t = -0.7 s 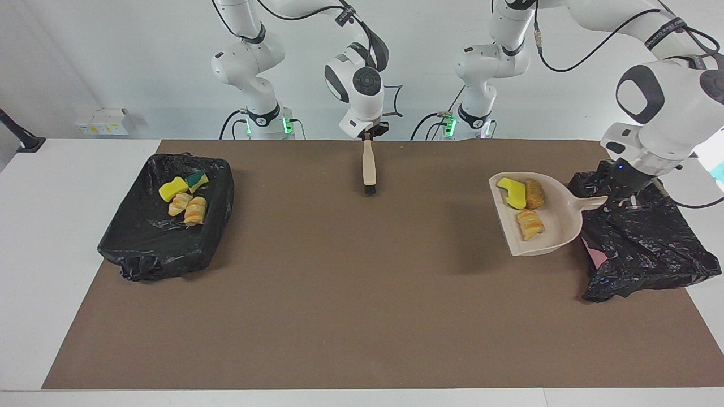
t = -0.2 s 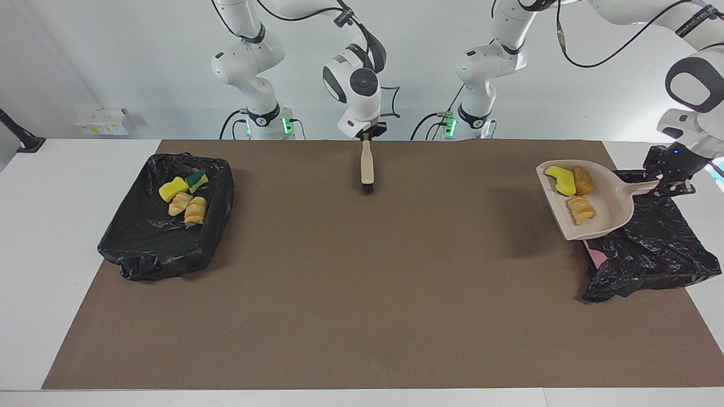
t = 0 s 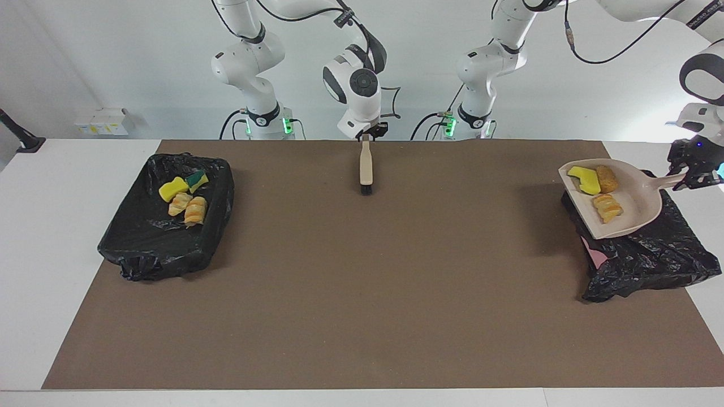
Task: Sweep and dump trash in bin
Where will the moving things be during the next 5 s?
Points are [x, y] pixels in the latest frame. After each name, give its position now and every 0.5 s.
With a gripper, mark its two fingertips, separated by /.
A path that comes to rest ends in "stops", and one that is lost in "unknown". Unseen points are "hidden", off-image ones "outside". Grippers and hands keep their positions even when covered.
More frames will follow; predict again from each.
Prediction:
beige dustpan: [614, 197] [655, 198] [683, 202] [695, 207] [696, 193] [689, 189] [686, 189] [636, 200] [577, 214] [520, 227] [458, 235]
yellow sponge: [584, 179] [619, 183] [630, 199] [632, 203] [642, 190] [617, 204] [610, 202] [610, 202] hidden [610, 202] [610, 202]
brown bread roll: [606, 179] [642, 179] [647, 188] [646, 211] [647, 212] [648, 213] [648, 213] hidden [648, 213] stops
golden pastry piece: [608, 208] [644, 209] [666, 217] [638, 236] stops
robot's left gripper: [671, 179]/[678, 188] [720, 167]/outside outside outside outside outside outside [696, 151]/[708, 160] [621, 167]/[632, 175] [553, 179]/[564, 185] [469, 183]/[480, 186]
robot's right gripper: [360, 140]/[373, 139] [352, 147]/[378, 146] [300, 148]/[331, 149] [250, 132]/[286, 136] [208, 120]/[247, 126] [194, 119]/[234, 124] [195, 118]/[234, 122] [195, 118]/[234, 122] [187, 118]/[226, 123] stops

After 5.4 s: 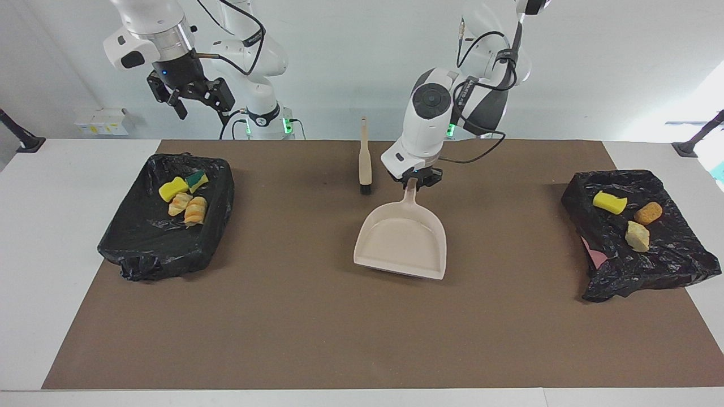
beige dustpan: [402, 236] [374, 245] [364, 248] stops
robot's left gripper: [405, 188]/[416, 189] [368, 200]/[379, 201] [357, 206]/[383, 208] [407, 224]/[437, 220] [468, 232]/[500, 231] [532, 224]/[568, 224] [565, 194]/[603, 192] [571, 162]/[610, 161] [573, 154]/[611, 152] [570, 153]/[608, 152] [566, 146]/[604, 146]

